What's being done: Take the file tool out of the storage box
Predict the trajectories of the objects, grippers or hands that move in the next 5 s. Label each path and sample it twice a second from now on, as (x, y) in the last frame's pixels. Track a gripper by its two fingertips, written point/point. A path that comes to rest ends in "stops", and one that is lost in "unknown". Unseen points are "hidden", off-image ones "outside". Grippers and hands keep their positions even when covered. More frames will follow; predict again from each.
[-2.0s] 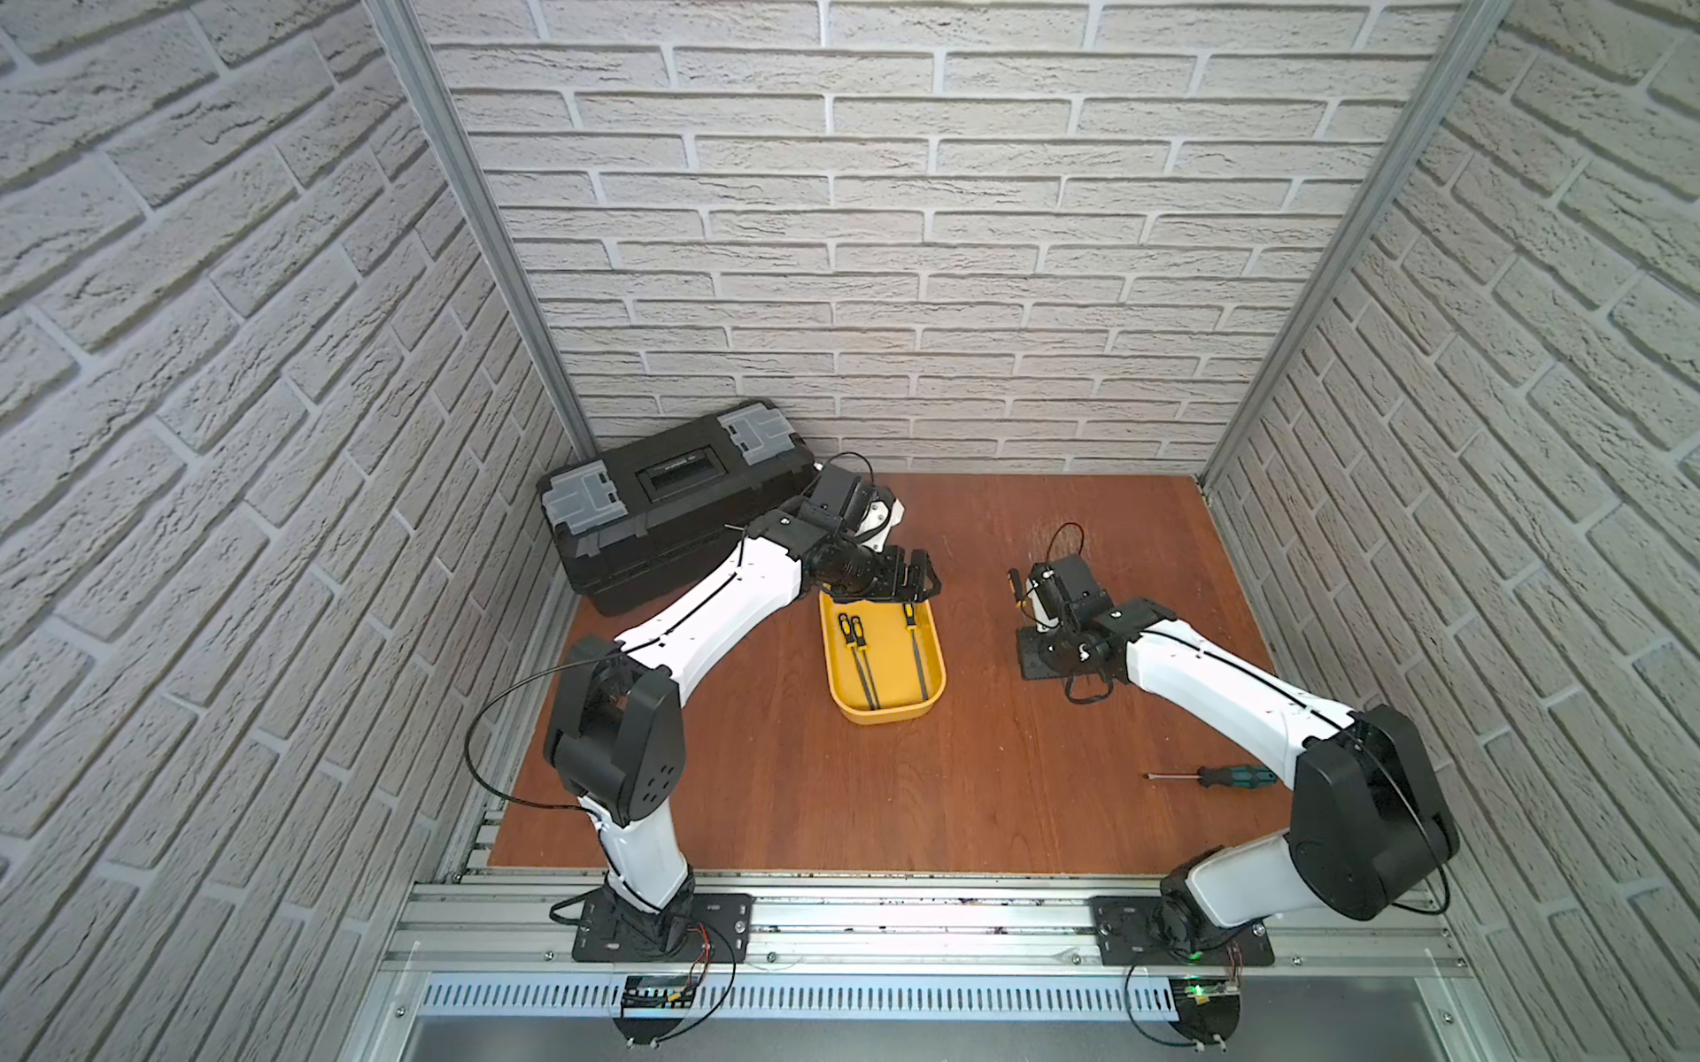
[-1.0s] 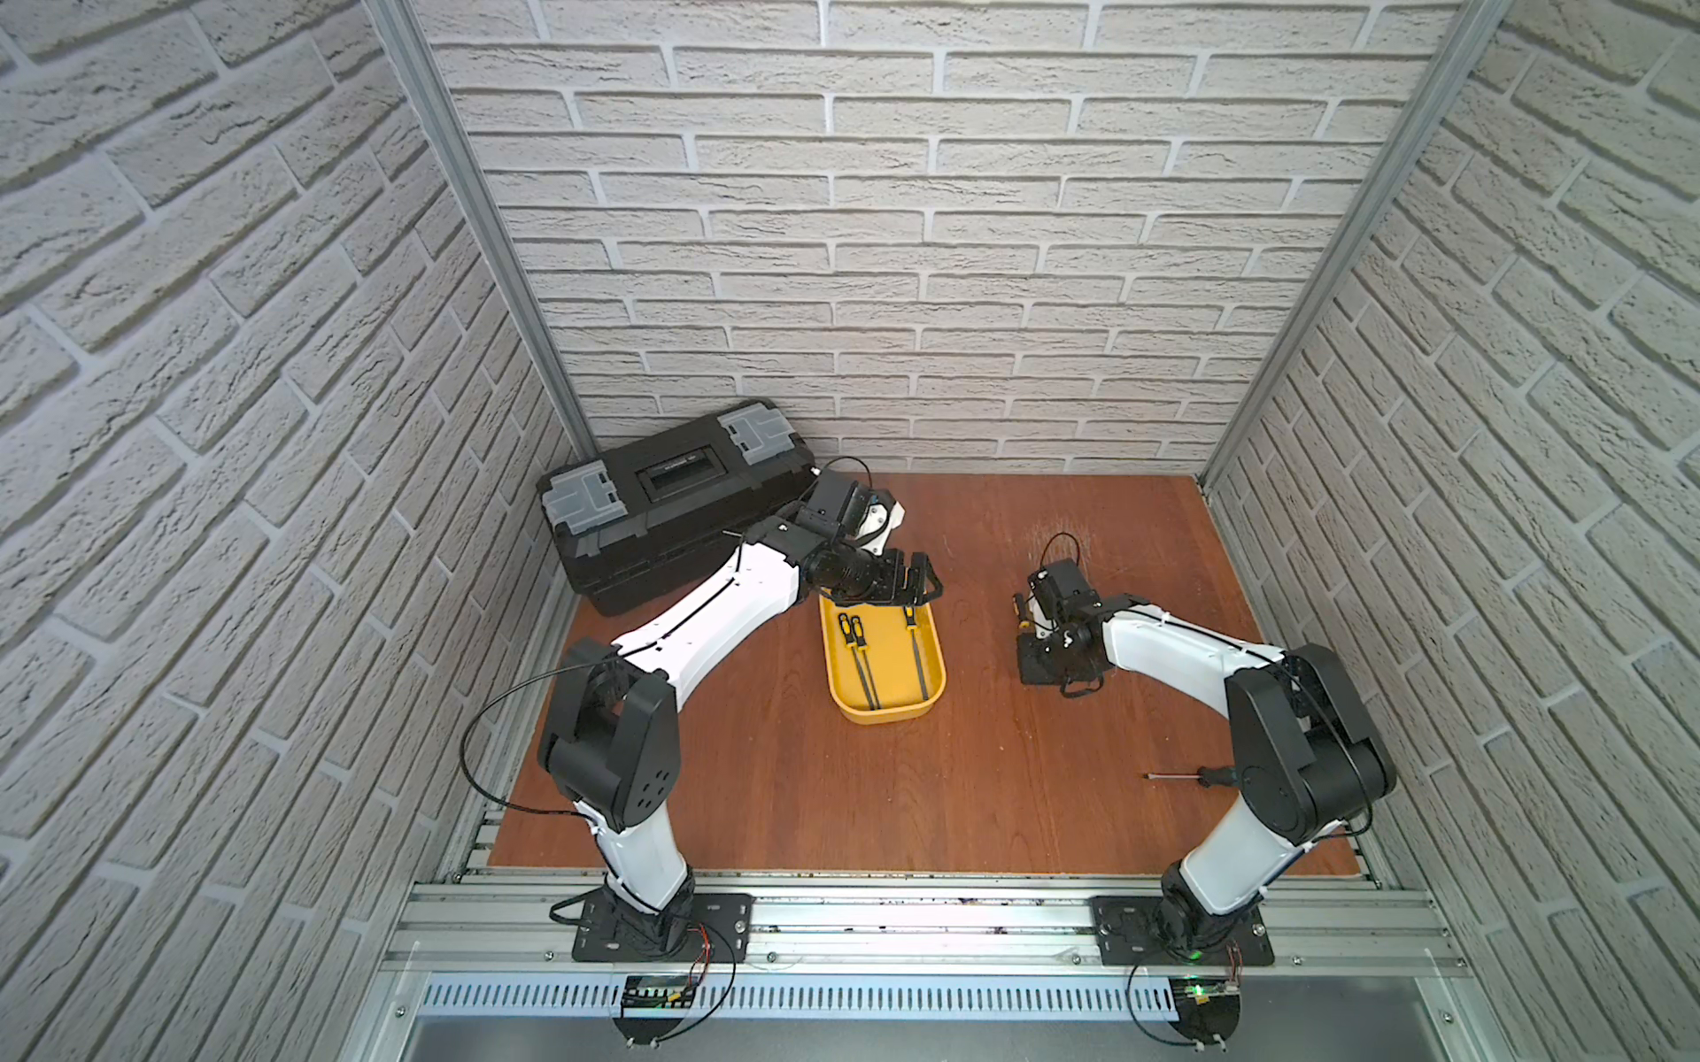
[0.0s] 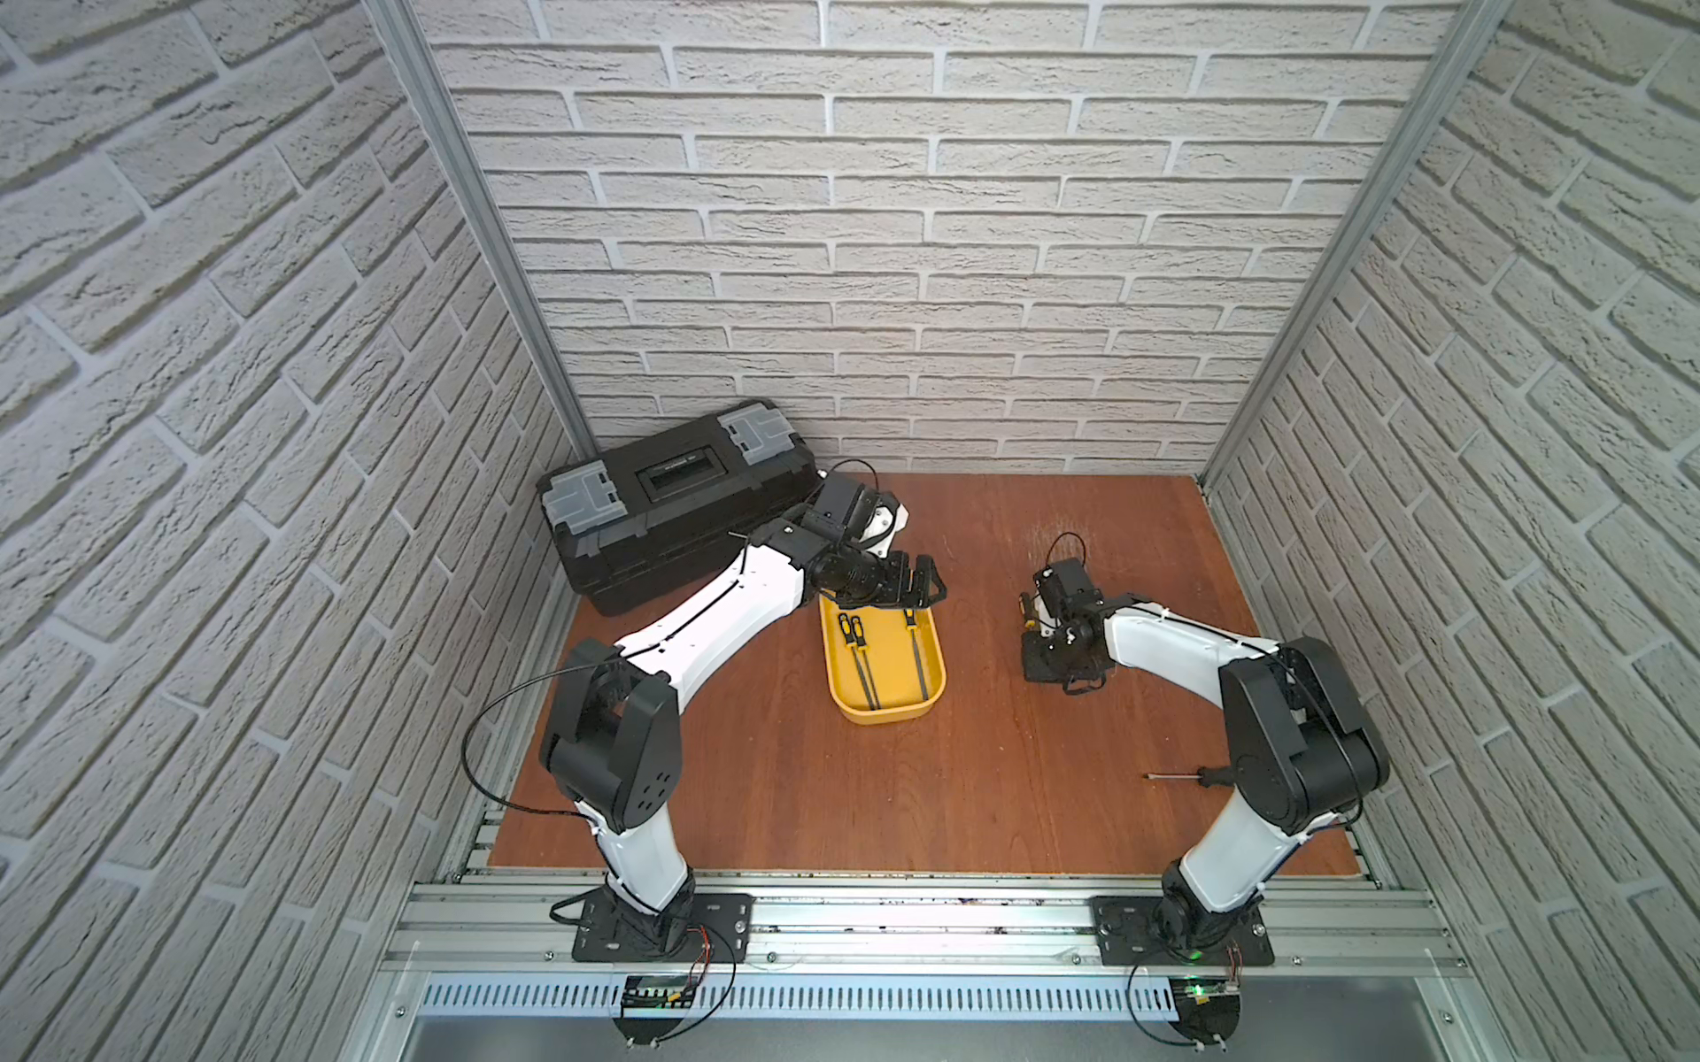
robot's left gripper: (890, 597)/(946, 595) (893, 599)/(949, 596) (884, 603)/(939, 597) (881, 600)/(927, 595) (883, 607)/(918, 603) (887, 608)/(917, 605) (894, 608)/(916, 606) (900, 611)/(918, 610) (903, 610)/(913, 609) (892, 615)/(903, 614) (906, 571)/(917, 568)
robot's right gripper: (1037, 670)/(1040, 670) (1032, 670)/(1045, 670) (1024, 640)/(1045, 640) (999, 620)/(1044, 618) (999, 621)/(1050, 618) (1000, 623)/(1052, 621) (1002, 623)/(1055, 620) (1003, 623)/(1055, 621) (1003, 623)/(1056, 621) (1003, 631)/(1051, 629) (998, 626)/(1022, 628)

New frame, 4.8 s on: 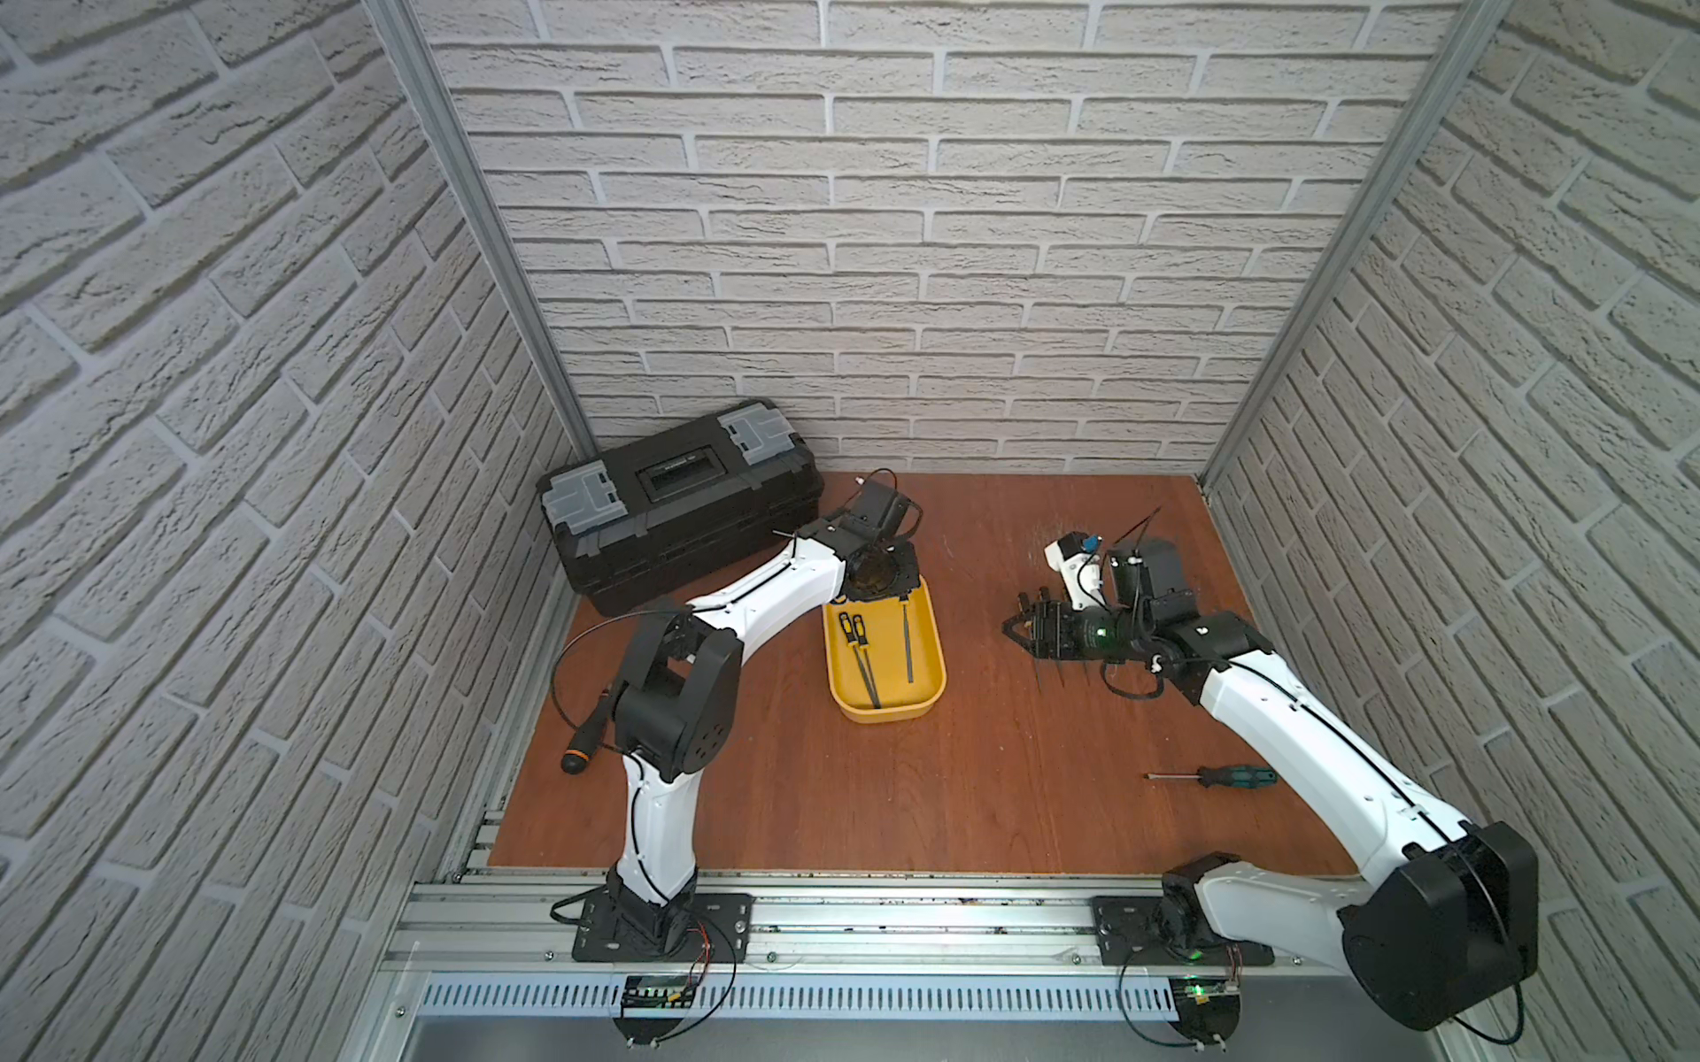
file with black and yellow handle: (906, 629) (919, 611) (932, 592) (935, 589) (935, 589) (936, 589) (955, 592) (993, 600) (1007, 616) (1007, 635) (1008, 635)
robot's left gripper: (900, 584)/(911, 581) (914, 561)/(924, 558) (922, 545)/(931, 541) (924, 543)/(934, 538) (924, 542)/(934, 537) (921, 543)/(939, 535) (904, 540)/(946, 523) (885, 552)/(942, 541) (878, 572)/(936, 564) (878, 582)/(936, 575) (881, 584)/(939, 578)
robot's right gripper: (1005, 628)/(1033, 628) (974, 628)/(993, 630) (947, 638)/(959, 639) (942, 636)/(950, 636) (941, 635)/(944, 635) (942, 635)/(944, 635) (959, 637)/(961, 637) (1003, 649)/(1005, 649) (1014, 663)/(1016, 663) (1011, 676)/(1014, 676) (1011, 678)/(1014, 678)

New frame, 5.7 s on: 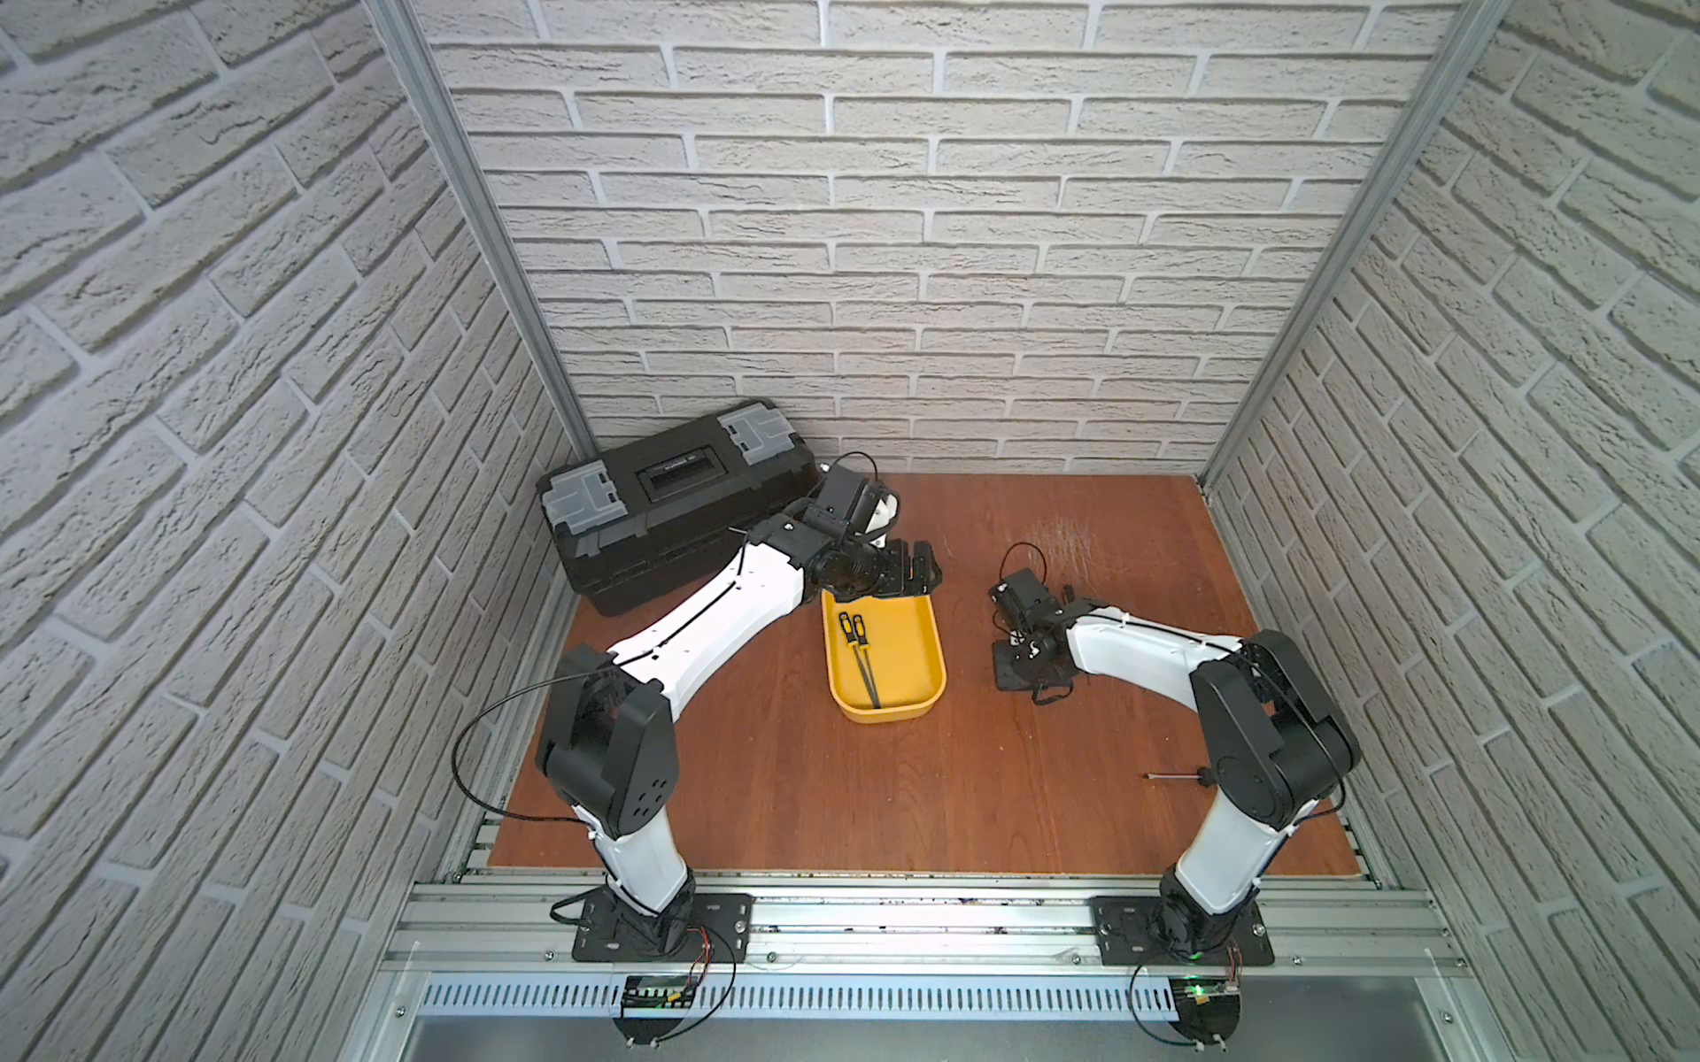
file with black and yellow handle: (866, 658) (866, 658) (866, 658) (866, 658) (866, 658) (866, 658) (866, 658) (868, 658) (875, 657) (887, 648) (901, 628)
robot's left gripper: (883, 586)/(941, 580) (871, 588)/(931, 582) (861, 591)/(912, 588) (868, 600)/(904, 597) (857, 610)/(889, 606) (855, 621)/(883, 616) (855, 622)/(880, 617) (852, 630)/(877, 625) (863, 624)/(874, 622) (876, 599)/(887, 596) (890, 579)/(900, 576)
robot's right gripper: (1017, 676)/(1019, 676) (1007, 673)/(1027, 672) (986, 638)/(1029, 635) (972, 634)/(1022, 631) (978, 636)/(1027, 634) (979, 639)/(1027, 638) (981, 637)/(1030, 637) (984, 635)/(1033, 635) (987, 633)/(1035, 632) (982, 650)/(1023, 650) (956, 652)/(979, 651)

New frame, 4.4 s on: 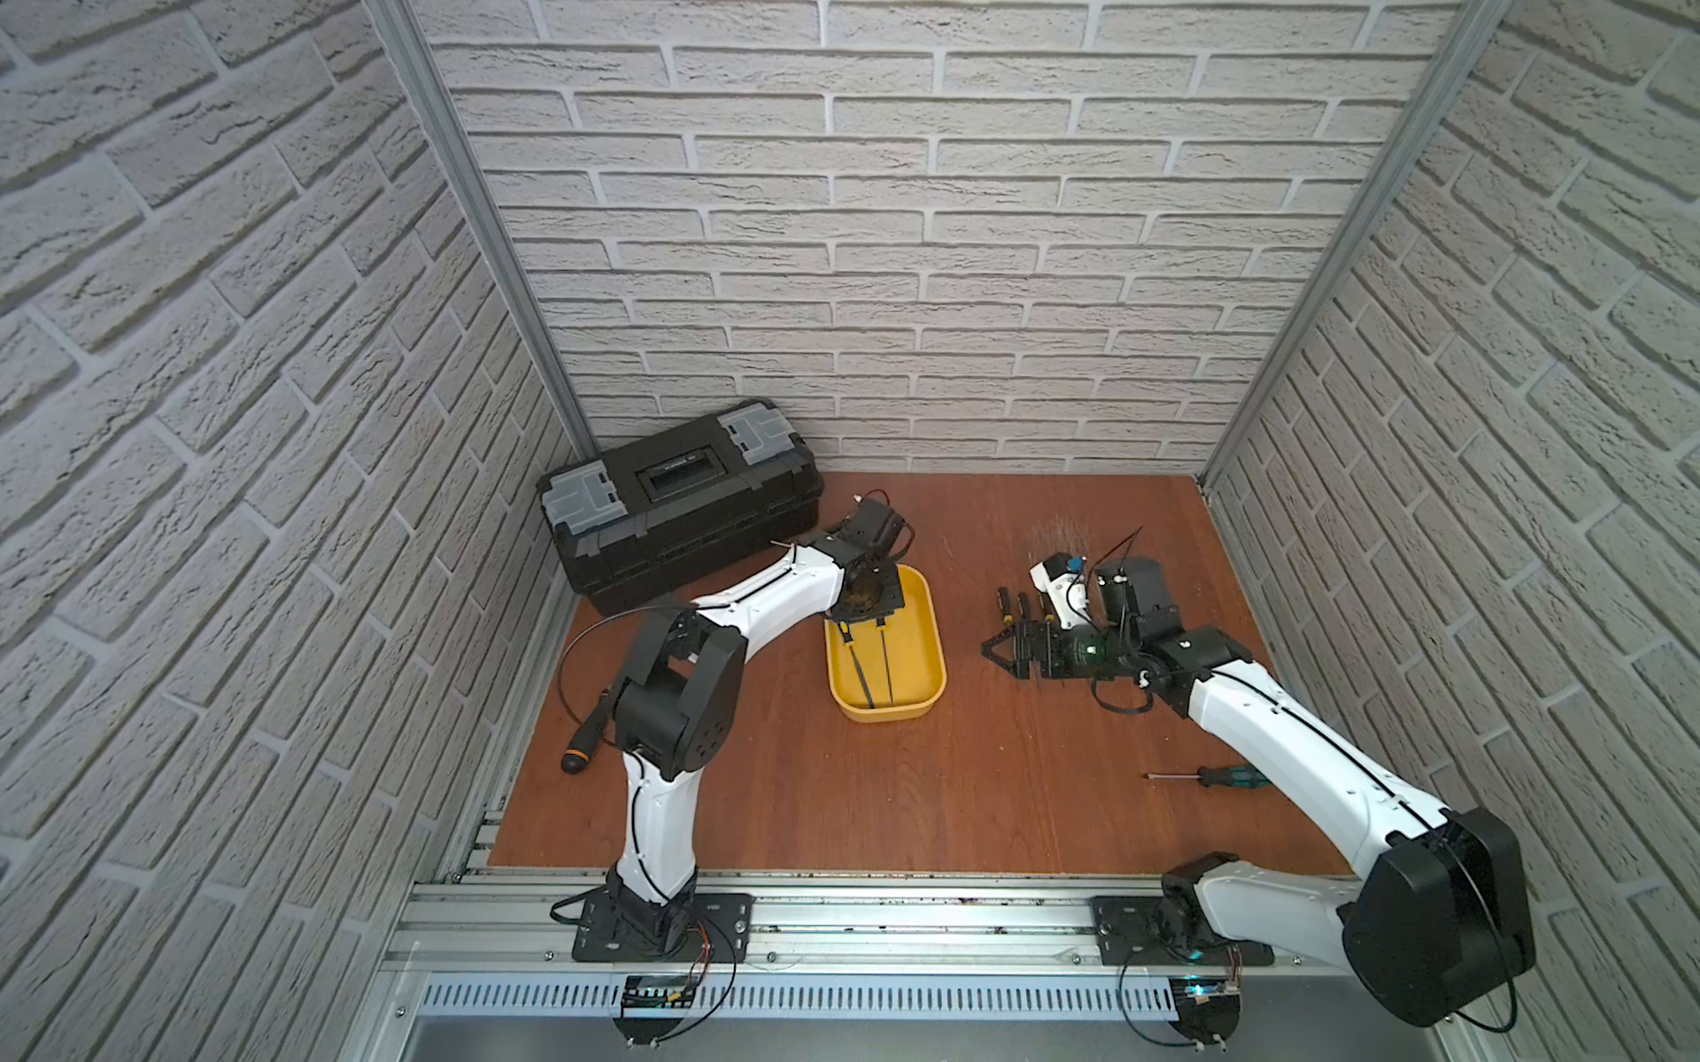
file with black and yellow handle: (885, 650) (900, 629) (904, 622) (908, 614) (908, 608) (906, 603) (909, 602) (956, 589) (990, 620) (986, 637) (988, 638)
robot's left gripper: (874, 607)/(884, 605) (890, 578)/(901, 575) (892, 568)/(902, 564) (897, 568)/(906, 564) (897, 561)/(906, 557) (892, 555)/(902, 551) (885, 559)/(905, 548) (852, 550)/(903, 527) (837, 573)/(892, 554) stops
robot's right gripper: (983, 650)/(1027, 650) (961, 652)/(984, 652) (931, 653)/(952, 651) (913, 646)/(928, 644) (907, 641)/(917, 640) (909, 642)/(913, 641) (914, 641)/(916, 641) (962, 637)/(965, 637) (993, 666)/(996, 666) stops

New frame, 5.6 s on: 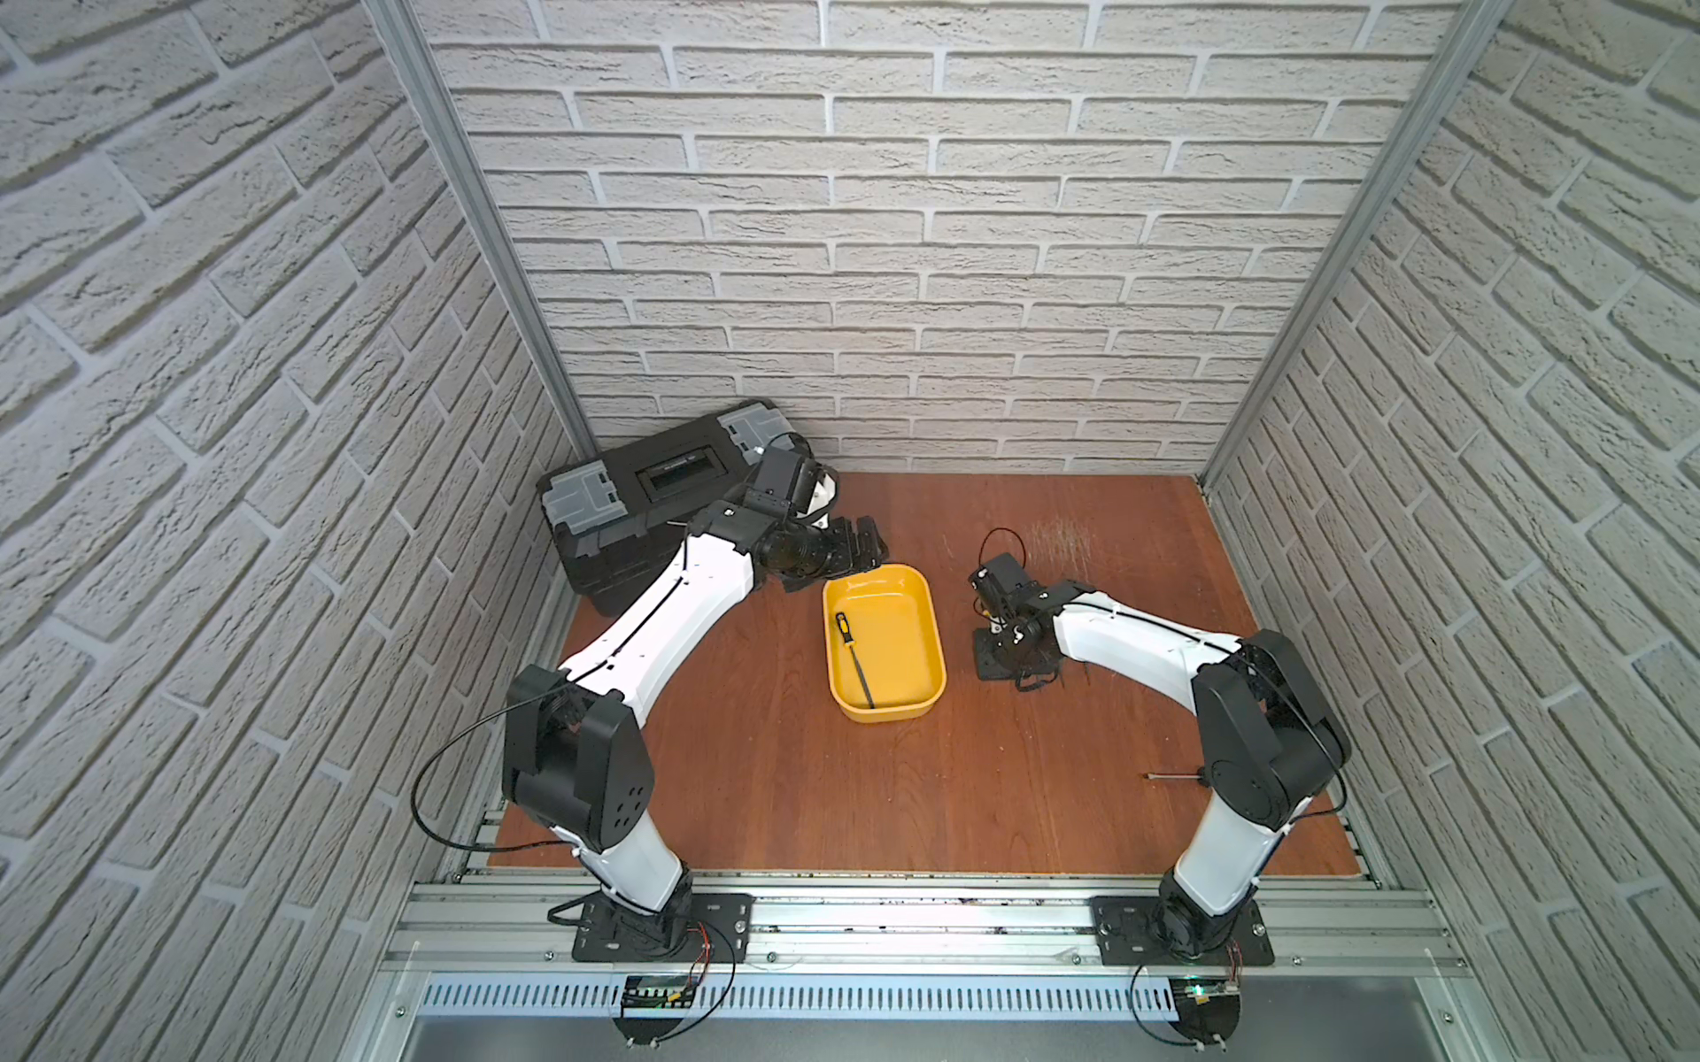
robot's left gripper: (831, 571)/(888, 555) (833, 572)/(891, 556) (834, 573)/(892, 557) (835, 574)/(893, 559) (836, 576)/(894, 561) (847, 594)/(907, 585) (843, 612)/(893, 605) (840, 614)/(880, 605) (843, 627)/(874, 620) stops
robot's right gripper: (994, 667)/(997, 667) (994, 674)/(998, 674) (998, 676)/(1001, 676) (998, 678)/(1001, 678) (991, 676)/(1004, 676) (983, 655)/(1016, 654) (964, 650)/(1021, 645) (981, 641)/(1033, 639) (990, 640)/(1041, 639) stops

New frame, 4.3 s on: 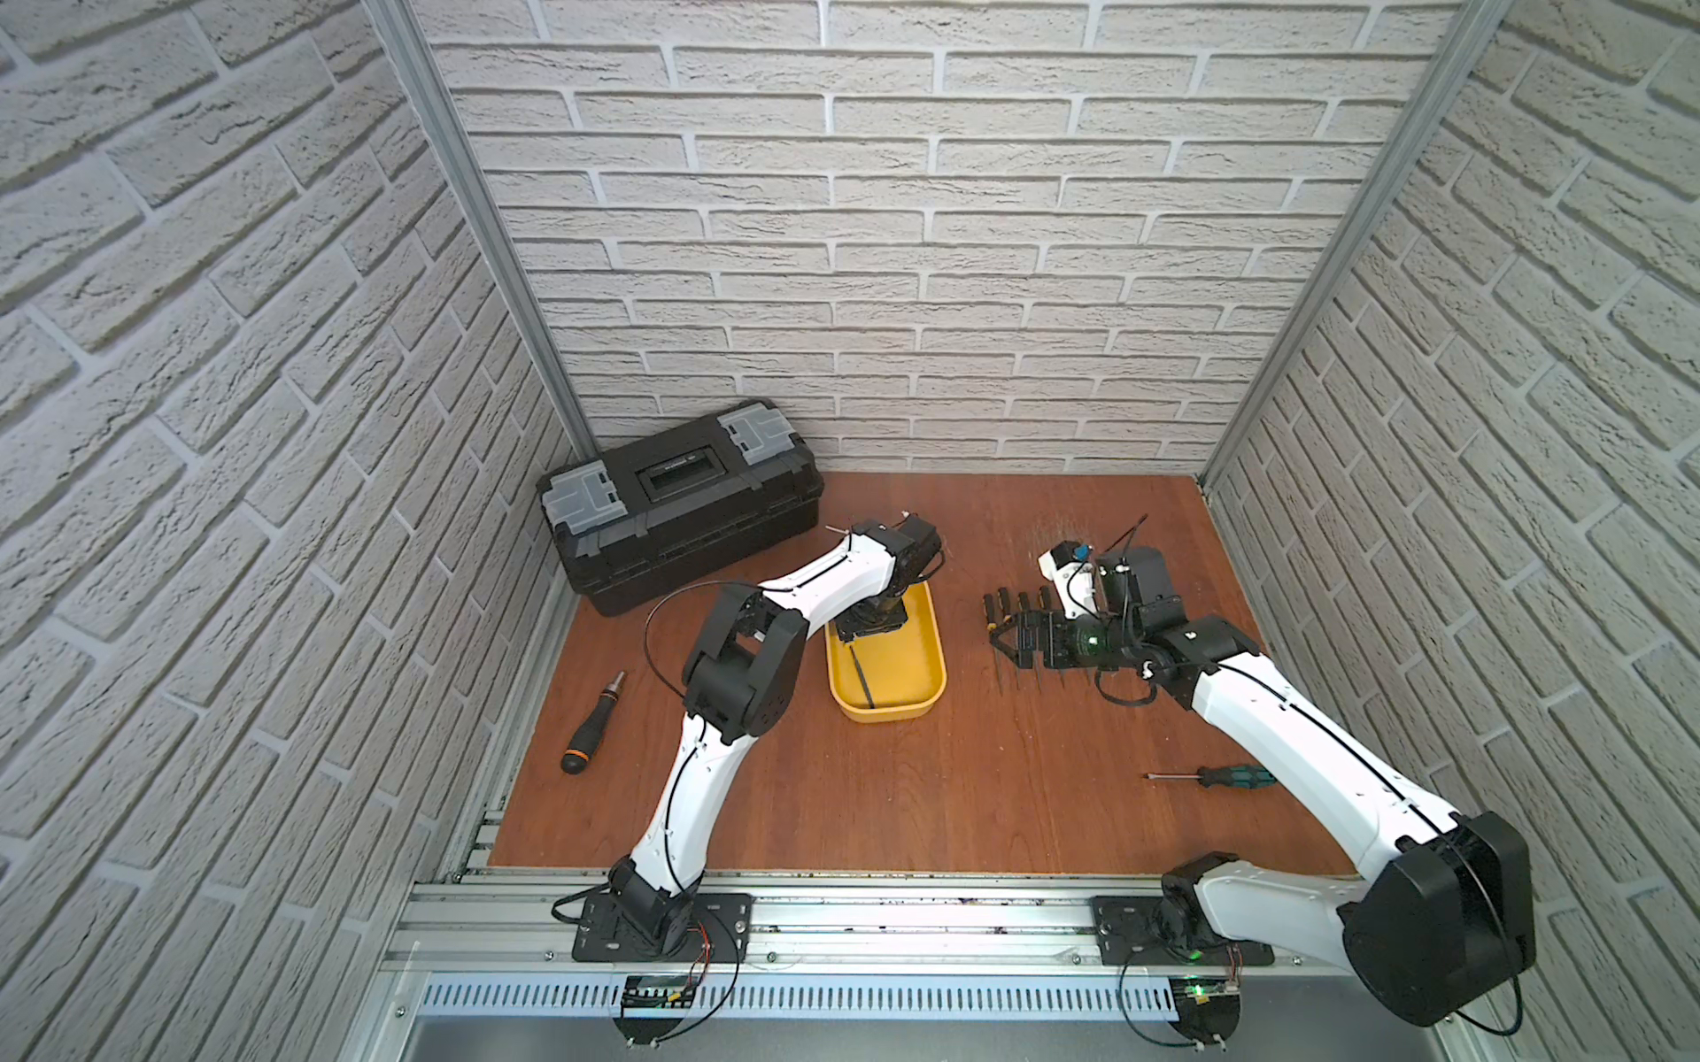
file with black and yellow handle: (855, 658) (853, 661) (858, 658) (871, 650) (892, 632) (895, 616) (902, 604) (900, 597) (900, 597) (906, 597) (933, 596)
robot's left gripper: (843, 633)/(872, 627) (842, 632)/(867, 627) (850, 619)/(865, 617) (858, 614)/(868, 612) (877, 585)/(887, 582) (879, 568)/(889, 564) (887, 554)/(897, 549) (885, 548)/(895, 543) (884, 549)/(894, 544) (880, 548)/(892, 541) (861, 551)/(900, 533)
robot's right gripper: (992, 637)/(1043, 636) (994, 636)/(1044, 636) (994, 636)/(1044, 636) (992, 639)/(1042, 640) (971, 639)/(999, 642) (935, 640)/(953, 642) (915, 637)/(928, 637) (908, 632)/(911, 632) (906, 635)/(909, 635) (909, 635)/(910, 635) (924, 639)/(926, 639)

